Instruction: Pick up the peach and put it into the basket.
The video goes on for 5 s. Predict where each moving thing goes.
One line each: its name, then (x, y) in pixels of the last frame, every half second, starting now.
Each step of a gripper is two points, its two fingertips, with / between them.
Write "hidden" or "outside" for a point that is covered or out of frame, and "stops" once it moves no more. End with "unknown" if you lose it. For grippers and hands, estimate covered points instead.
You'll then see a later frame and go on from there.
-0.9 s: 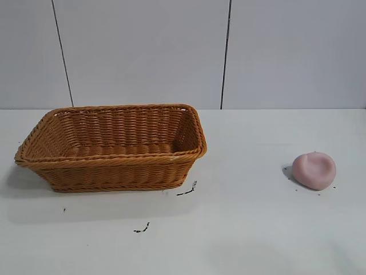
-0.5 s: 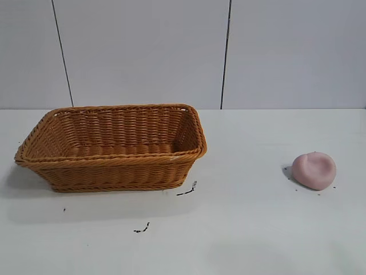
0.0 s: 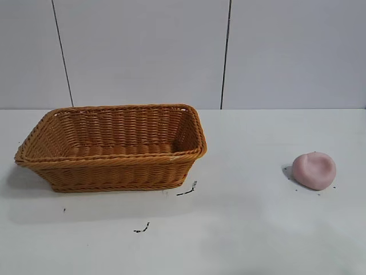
pink peach: (314, 171) (314, 171) (314, 171) (314, 171) (314, 170) (313, 157) (290, 63) (183, 85) (128, 123) (129, 151) (128, 150)
black robot gripper: outside (358, 114)/(365, 106) (312, 137)/(354, 130) (289, 165)/(343, 158) (289, 176)/(337, 170) (312, 160)/(320, 152) (287, 67)/(300, 57) (181, 90)/(190, 80) (119, 126)/(142, 113) (147, 133)/(187, 121) (214, 100)/(258, 94)

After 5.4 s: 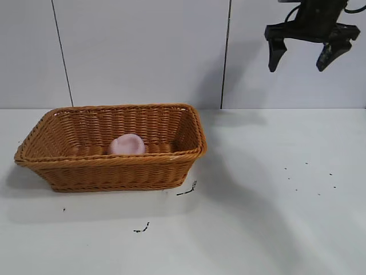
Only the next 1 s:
black robot gripper: (272, 72)/(320, 71) (289, 57)/(342, 58) outside

